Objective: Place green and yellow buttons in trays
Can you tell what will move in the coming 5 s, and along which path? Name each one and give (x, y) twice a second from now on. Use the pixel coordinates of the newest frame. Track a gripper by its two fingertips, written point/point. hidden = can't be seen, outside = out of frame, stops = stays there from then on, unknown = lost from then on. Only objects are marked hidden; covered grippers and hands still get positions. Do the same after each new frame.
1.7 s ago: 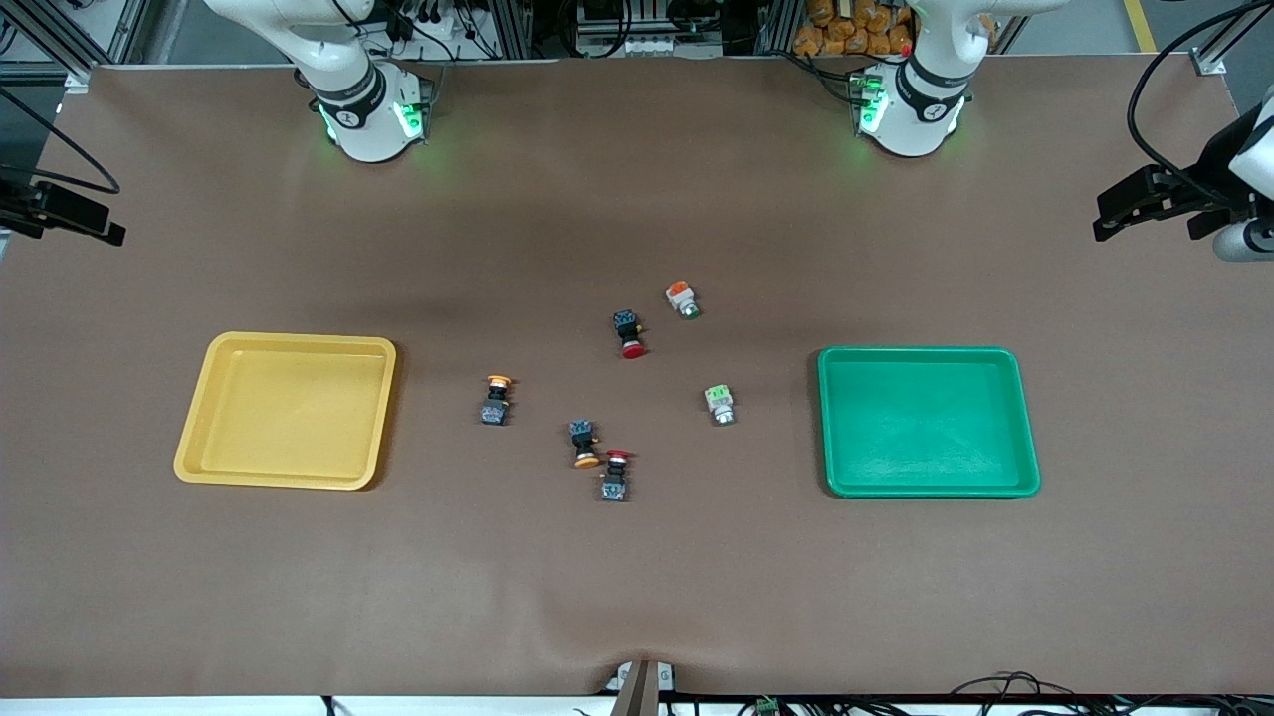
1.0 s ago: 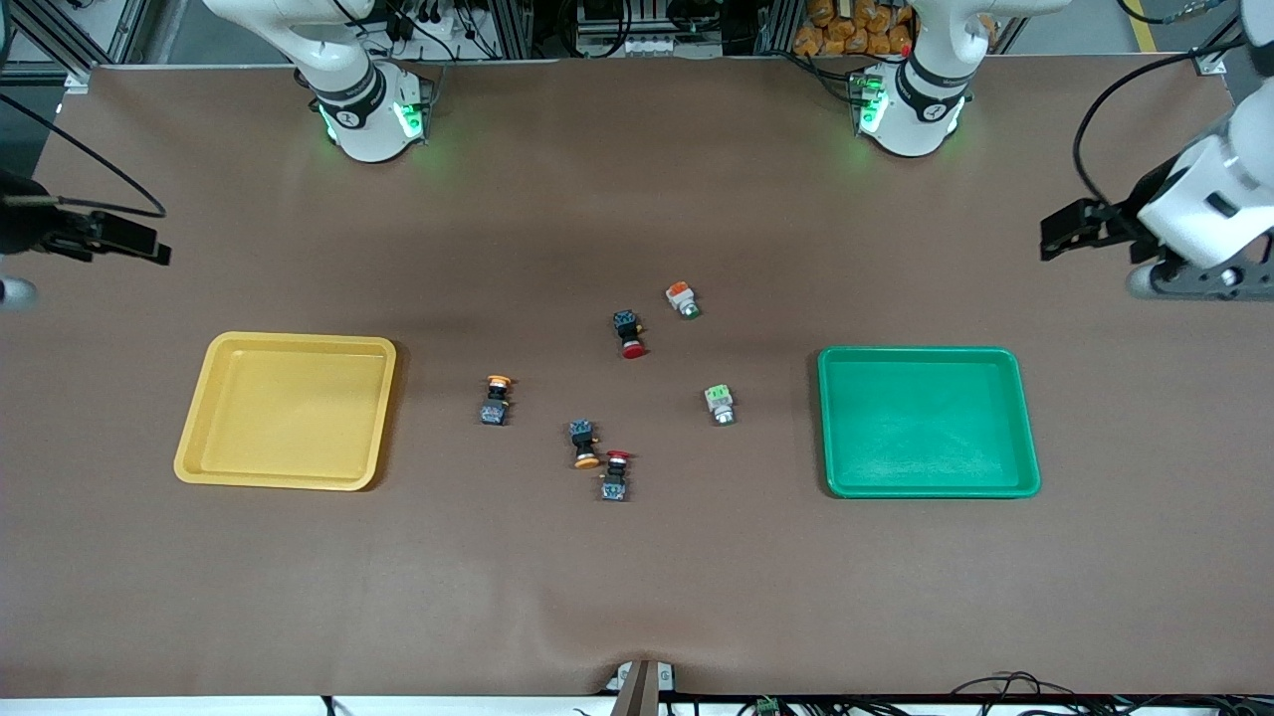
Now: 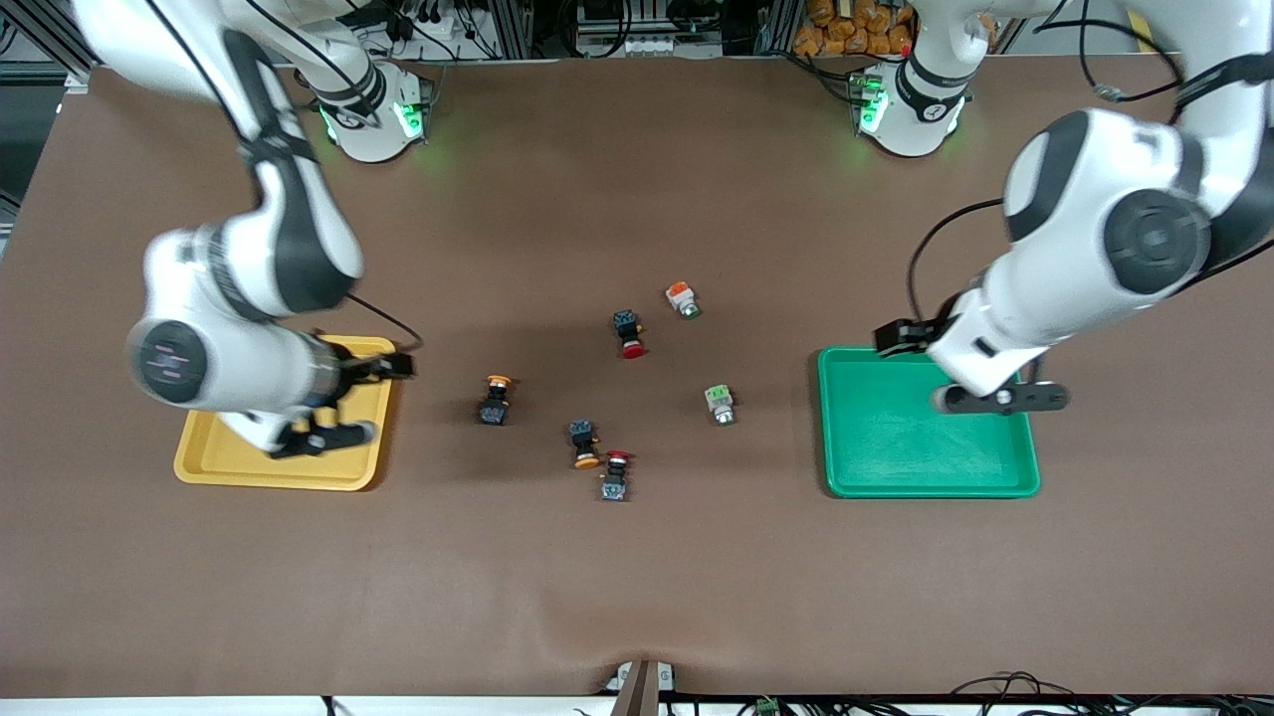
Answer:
yellow-capped black button: (583, 443) (583, 443) (583, 443) (583, 443) (574, 449) (502, 443) (353, 436) (227, 424) (239, 426) stops
robot's left gripper: (888, 353)/(957, 351) (798, 381)/(860, 374) (723, 399)/(779, 390) (704, 418)/(755, 408) (694, 412)/(741, 403) (705, 409)/(734, 404) (719, 418)/(741, 413) (810, 438)/(834, 433) (865, 442)/(889, 438) (871, 441)/(893, 437) (858, 439)/(897, 432)
robot's right gripper: (345, 381)/(405, 369) (462, 417)/(517, 401) (540, 426)/(592, 409) (555, 440)/(605, 425) (566, 447)/(588, 441) (505, 445)/(530, 441) (356, 420)/(382, 418) (209, 410)/(233, 408) (205, 409)/(243, 408) (195, 407)/(249, 403) (251, 407)/(311, 399)

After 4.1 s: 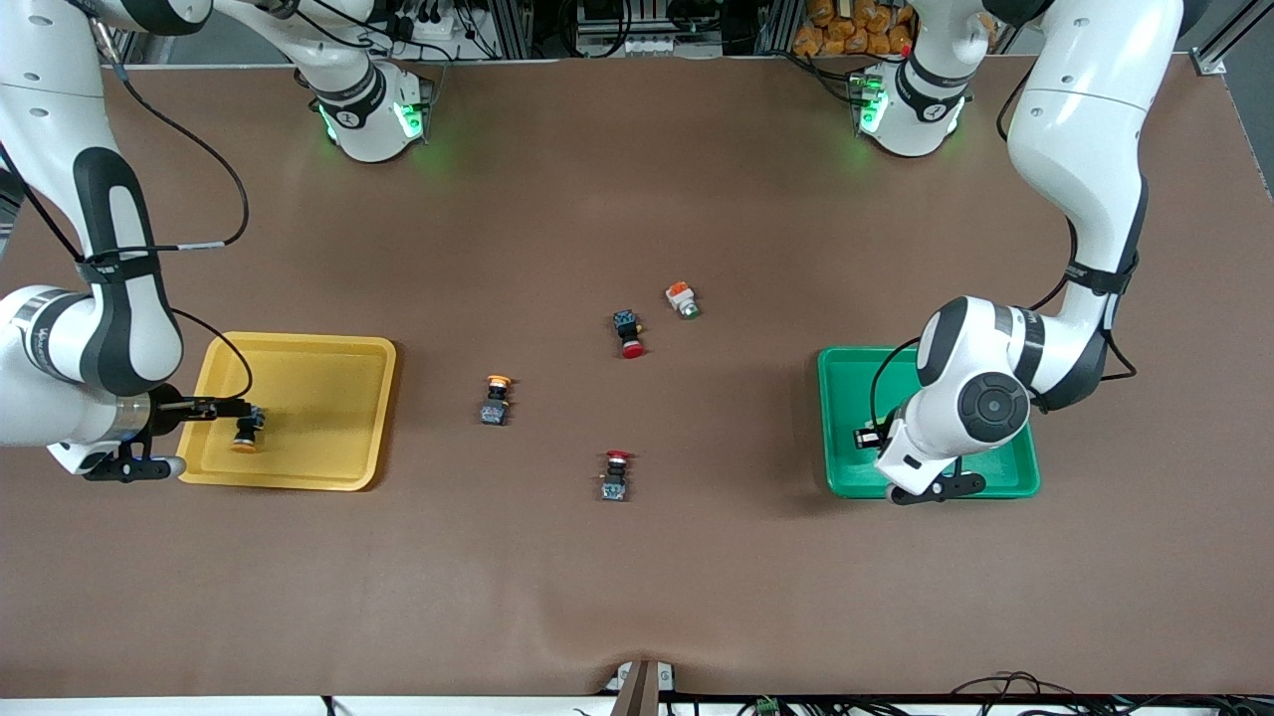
yellow-capped black button: (496, 400) (496, 400) (496, 400) (496, 400) (496, 400) (472, 397) (392, 396) (302, 410) (285, 419) stops
robot's left gripper: (871, 442)/(895, 437) (868, 441)/(890, 436) (856, 440)/(902, 432) (862, 441)/(916, 431) (817, 403)/(871, 389) (765, 359)/(817, 343) (711, 327)/(760, 309) (672, 300)/(719, 282) (662, 295)/(707, 279) (670, 302)/(701, 290) (683, 320)/(703, 312)
robot's right gripper: (199, 411)/(245, 410) (197, 407)/(253, 400) (286, 409)/(346, 403) (426, 416)/(480, 416) (461, 406)/(509, 413) (473, 408)/(495, 411) (385, 403)/(409, 404) (264, 410)/(295, 408) (226, 392)/(284, 386) (165, 343)/(229, 337) (115, 290)/(184, 285)

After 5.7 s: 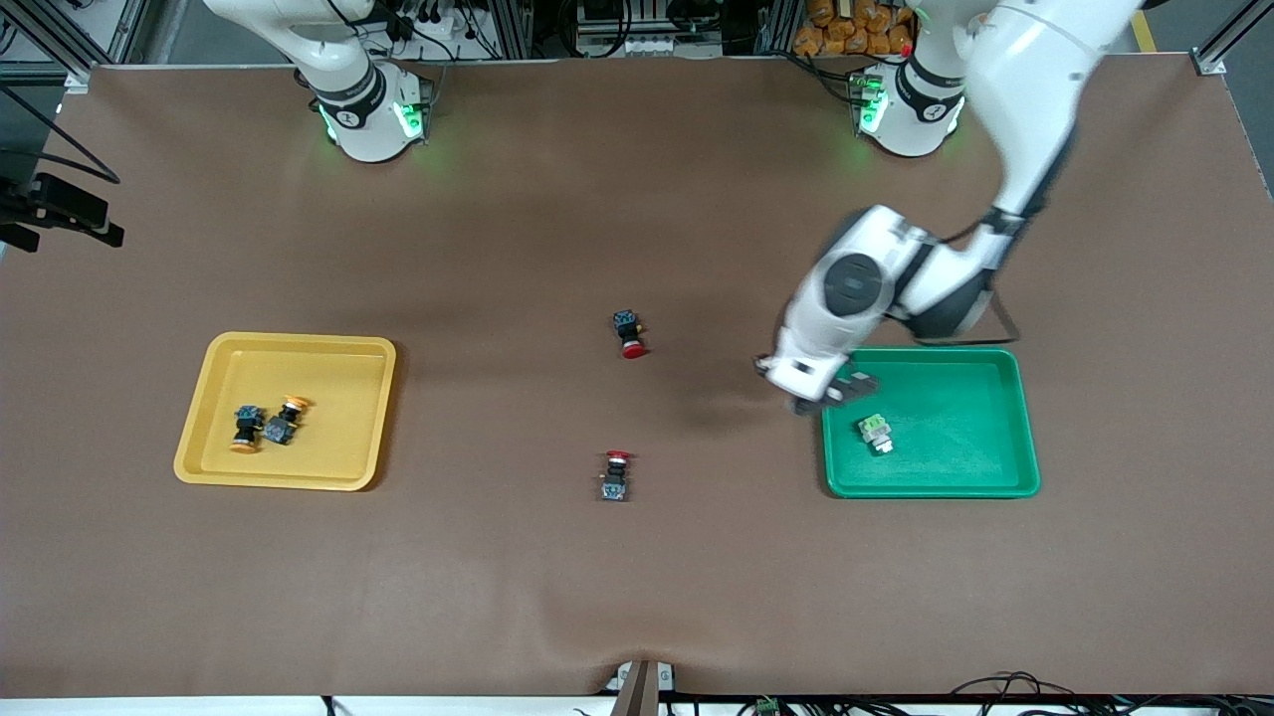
robot's left gripper: (776, 374)/(798, 366) (890, 409)/(913, 404) (940, 421)/(963, 418) (930, 432)/(960, 429) (933, 450)/(986, 444) (948, 465)/(1005, 459) (957, 455)/(1023, 450) (957, 376)/(1033, 367) (1014, 294)/(1096, 282) (1094, 238)/(1180, 229) (1108, 257)/(1197, 254)

